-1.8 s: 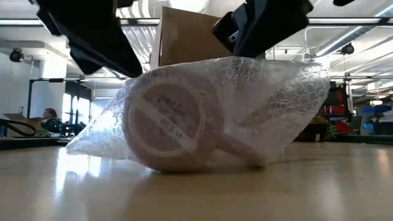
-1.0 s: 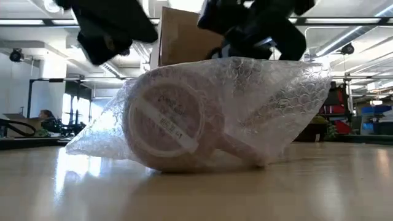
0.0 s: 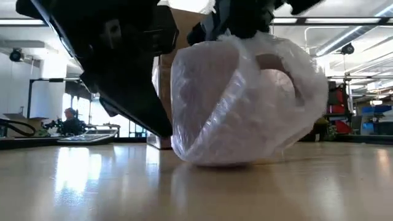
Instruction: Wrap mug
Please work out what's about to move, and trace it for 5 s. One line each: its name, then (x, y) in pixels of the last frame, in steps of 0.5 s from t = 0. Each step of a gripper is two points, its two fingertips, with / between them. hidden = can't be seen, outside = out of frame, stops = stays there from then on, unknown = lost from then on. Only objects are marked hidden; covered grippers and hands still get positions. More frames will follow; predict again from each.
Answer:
pink mug: (230, 103) (230, 106) (232, 106) (235, 106) (245, 105) (247, 105) (247, 105) (247, 105) (249, 105) (253, 104) (255, 104)
clear bubble wrap: (244, 99) (249, 102) (251, 101) (252, 103) (268, 103) (274, 103) (277, 103) (278, 103) (279, 103) stops
left gripper: (169, 135)/(113, 115) (132, 99)/(86, 84) (173, 68)/(120, 70) (186, 38)/(129, 57) (204, 55)/(148, 74) (210, 56)/(152, 76) (209, 56)/(150, 72) (203, 57)/(144, 63) (203, 57)/(145, 62) (211, 55)/(155, 73) (212, 47)/(152, 64)
right gripper: (216, 49)/(192, 44) (238, 33)/(227, 31) (228, 34)/(216, 27) (214, 52)/(198, 46) (225, 48)/(208, 39) (243, 44)/(225, 36) (246, 44)/(227, 36) (237, 47)/(220, 38) (231, 47)/(217, 37) (228, 41)/(219, 31) (227, 42)/(214, 33)

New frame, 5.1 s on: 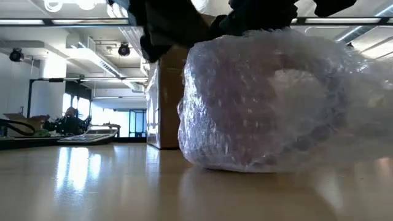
pink mug: (255, 104) (254, 104) (248, 105) (242, 105) (236, 106) (233, 107) (233, 107) (237, 107) stops
clear bubble wrap: (282, 103) (281, 104) (278, 103) (275, 103) (268, 105) (264, 106) (264, 106) (260, 107) stops
left gripper: (212, 45)/(151, 61) (215, 38)/(150, 60) (203, 46)/(142, 63) (191, 54)/(133, 66) (202, 45)/(140, 65) (185, 32)/(131, 48) (170, 51)/(121, 60) (207, 59)/(142, 76) (205, 50)/(141, 70) (190, 37)/(132, 59) (183, 30)/(128, 51)
right gripper: (227, 43)/(212, 34) (236, 43)/(212, 33) (259, 47)/(234, 36) (282, 52)/(255, 38) (278, 52)/(246, 38) (257, 35)/(238, 24) (253, 44)/(238, 34) (250, 45)/(238, 35) (240, 45)/(231, 31) (230, 44)/(222, 28) (224, 46)/(210, 31)

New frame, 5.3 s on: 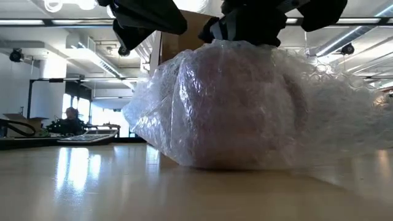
left gripper: (184, 31)/(130, 50) (204, 50)/(150, 65) (204, 52)/(152, 69) (208, 51)/(153, 69) (212, 50)/(153, 68) (213, 48)/(153, 67) (213, 48)/(153, 66) (214, 47)/(153, 65) (221, 31)/(160, 57) (228, 14)/(166, 48) (214, 48)/(166, 65)
right gripper: (225, 49)/(201, 38) (227, 49)/(203, 38) (228, 49)/(204, 37) (223, 46)/(205, 30) (217, 43)/(207, 22) (215, 28)/(210, 12) (234, 9)/(231, 3) (280, 53)/(258, 38) (279, 55)/(256, 41) (278, 57)/(255, 45) (274, 57)/(251, 44)

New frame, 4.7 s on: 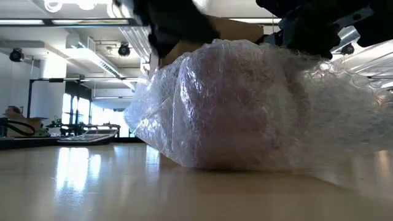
pink mug: (241, 107) (240, 107) (239, 106) (239, 107) (238, 107) (238, 107) (238, 107) (239, 107) (236, 9) hidden hidden
clear bubble wrap: (260, 107) (261, 107) (262, 106) (255, 108) (249, 109) (245, 109) (241, 109) (233, 110) (233, 11) hidden hidden
left gripper: (218, 39)/(161, 57) (213, 51)/(168, 69) (211, 55)/(170, 72) (215, 56)/(169, 72) (218, 56)/(168, 72) (221, 57)/(168, 72) (225, 57)/(168, 71) (230, 56)/(170, 72) (184, 0)/(121, 14) outside outside
right gripper: (278, 58)/(254, 45) (270, 51)/(248, 38) (258, 32)/(237, 17) (254, 43)/(224, 21) (251, 54)/(210, 25) (276, 62)/(241, 37) (301, 70)/(272, 48) (290, 103)/(274, 68) outside outside (214, 40)/(207, 30)

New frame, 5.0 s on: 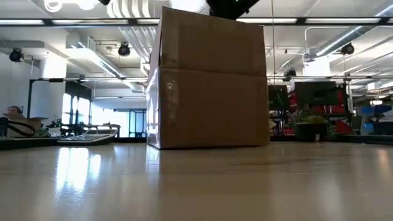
brown cardboard box: (209, 81) (214, 80) (218, 79) (219, 79) (219, 79) (217, 79) (200, 82) (190, 84) stops
left gripper: outside (149, 8)/(109, 13) (149, 7)/(109, 12) (149, 7)/(109, 12) (149, 7)/(109, 12) (150, 6)/(109, 12) (149, 4)/(109, 12) (146, 1)/(107, 7) (122, 17)/(92, 33) (120, 37)/(89, 57) (117, 57)/(86, 81)
right gripper: (214, 40)/(207, 30) (223, 54)/(214, 44) (230, 44)/(221, 34) (226, 26)/(218, 17) outside (224, 90)/(235, 66) (161, 104)/(196, 107) (161, 83)/(182, 72) (247, 47)/(268, 51) (277, 55)/(299, 67) (307, 63)/(330, 83)

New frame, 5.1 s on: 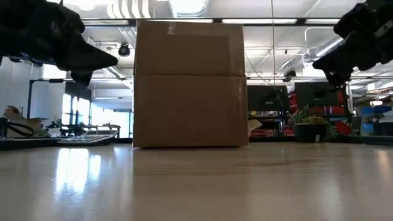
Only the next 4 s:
left gripper: (117, 61)/(85, 86) (105, 54)/(81, 85) (95, 47)/(78, 84) (102, 55)/(82, 86) (103, 57)/(82, 88) (101, 61)/(80, 90) (101, 70)/(79, 95) (101, 82)/(77, 102) (101, 89)/(77, 105)
right gripper: (313, 65)/(336, 87) (315, 61)/(334, 88) (312, 61)/(333, 90) (312, 61)/(332, 90) (312, 62)/(332, 90) (312, 66)/(332, 91) stops

